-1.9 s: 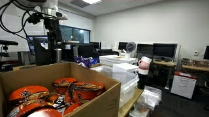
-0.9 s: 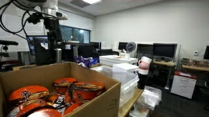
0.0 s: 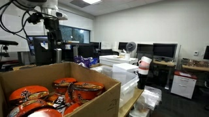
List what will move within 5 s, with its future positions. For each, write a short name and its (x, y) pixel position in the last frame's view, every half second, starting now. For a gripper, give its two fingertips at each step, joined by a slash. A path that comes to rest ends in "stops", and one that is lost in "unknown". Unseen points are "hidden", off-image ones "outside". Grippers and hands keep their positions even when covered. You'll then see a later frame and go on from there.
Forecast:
gripper: (59, 49)/(53, 48) (61, 49)/(56, 49) (64, 50)/(61, 49) (67, 51)/(68, 49) (67, 55)/(73, 51) (63, 61)/(75, 55) (58, 69)/(75, 60) (58, 69)/(75, 60) (59, 72)/(76, 63) (65, 77)/(82, 67) (70, 84)/(87, 73)

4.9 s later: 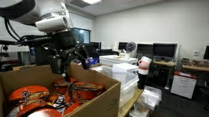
gripper: (69, 82)/(86, 71) (73, 91)/(89, 78) (78, 95)/(94, 82) (78, 94)/(93, 83) (75, 95)/(90, 85) (77, 97)/(92, 86) (79, 98)/(94, 87) (82, 97)/(91, 90) (81, 96)/(82, 95) (81, 94)/(81, 93) (80, 88)/(80, 88)

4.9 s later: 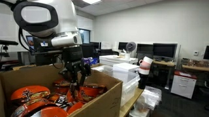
gripper: (80, 89)/(81, 89) (80, 82)/(81, 82) (80, 82)/(81, 82) (73, 88)/(85, 81) (71, 92)/(89, 79) (71, 93)/(89, 80) (73, 93)/(90, 80) (73, 94)/(90, 82) (73, 95)/(90, 82) (75, 94)/(91, 81) (76, 94)/(92, 81)

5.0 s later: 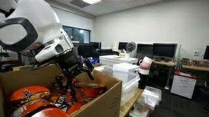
gripper: (76, 94)/(92, 81) (77, 93)/(92, 80) (77, 93)/(92, 81) (77, 94)/(92, 81) (77, 94)/(92, 81) (78, 95)/(93, 82) (79, 96)/(95, 82) (81, 93)/(96, 79) (80, 93)/(95, 80) (80, 95)/(94, 82) (83, 96)/(92, 87)

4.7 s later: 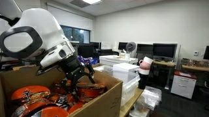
red instant noodle bowl: (90, 93) (93, 92) (94, 92) (96, 92) (96, 92) stops
gripper: (81, 96)/(93, 85) (84, 94)/(92, 87) (88, 91)/(90, 88) (88, 90)/(90, 88) (88, 88)/(89, 87) (87, 87)/(88, 86) (85, 85)/(85, 84) (83, 82)/(83, 82) (82, 79)/(82, 79) (81, 78)/(84, 76) (81, 76)/(90, 70)

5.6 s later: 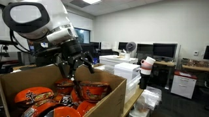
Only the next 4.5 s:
red instant noodle bowl: (94, 91) (94, 91) (95, 92) (95, 92) (95, 92) (96, 91) (97, 91) (98, 90) stops
stack of mugs and cups: (146, 73) (146, 73) (146, 73) (146, 73) (146, 73) (146, 73) (146, 73) (151, 74) (167, 90) hidden
gripper: (78, 85)/(92, 75) (78, 98)/(92, 85) (84, 98)/(96, 84) (87, 96)/(99, 82) (88, 96)/(99, 83) (88, 96)/(99, 84) (92, 94)/(99, 86) (94, 92)/(96, 90) (93, 89)/(94, 88) (92, 86)/(92, 85)

